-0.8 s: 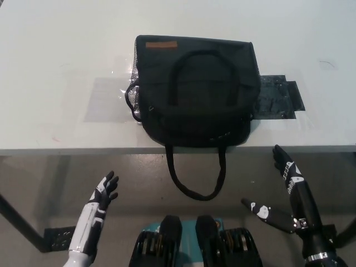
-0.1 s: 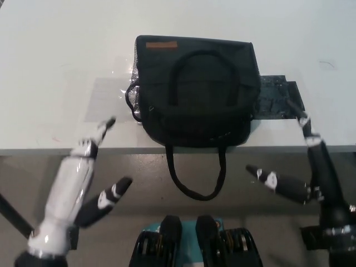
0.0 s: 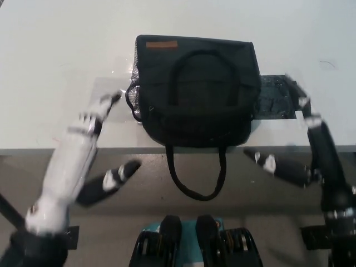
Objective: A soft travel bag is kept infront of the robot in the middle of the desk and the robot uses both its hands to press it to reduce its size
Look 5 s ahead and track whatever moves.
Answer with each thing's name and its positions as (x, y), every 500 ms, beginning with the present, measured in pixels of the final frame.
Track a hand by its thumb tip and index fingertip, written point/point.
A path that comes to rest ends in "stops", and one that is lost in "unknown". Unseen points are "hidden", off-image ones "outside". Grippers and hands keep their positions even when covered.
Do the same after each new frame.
black soft travel bag: (196, 95) (194, 93) (194, 92) (194, 92) (195, 97) (196, 105) (196, 112) (196, 113) (197, 108) (197, 104) (196, 103)
left robot hand: (140, 162)/(121, 92) (206, 27)/(167, 0) (204, 8)/(167, 0) (204, 4)/(170, 0) (198, 45)/(167, 29) (194, 85)/(163, 61) (192, 106)/(161, 80) (191, 110)/(161, 83) (195, 72)/(166, 40) (201, 23)/(171, 9) (181, 61)/(160, 29)
right robot hand: (244, 150)/(285, 76) (215, 60)/(256, 0) (200, 55)/(226, 0) (198, 61)/(218, 1) (199, 79)/(223, 25) (197, 99)/(224, 54) (194, 115)/(217, 73) (194, 118)/(215, 78) (207, 74)/(234, 23) (231, 34)/(273, 1) (253, 71)/(302, 13)

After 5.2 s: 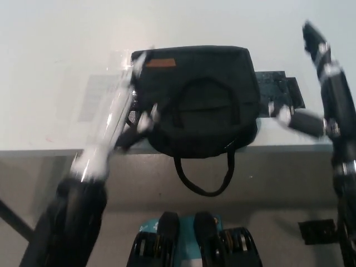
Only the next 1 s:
left robot hand: (166, 102)/(152, 48) (121, 179)/(118, 136) (106, 205)/(107, 171)
right robot hand: (259, 106)/(307, 22) (255, 188)/(299, 117) (254, 213)/(295, 152)

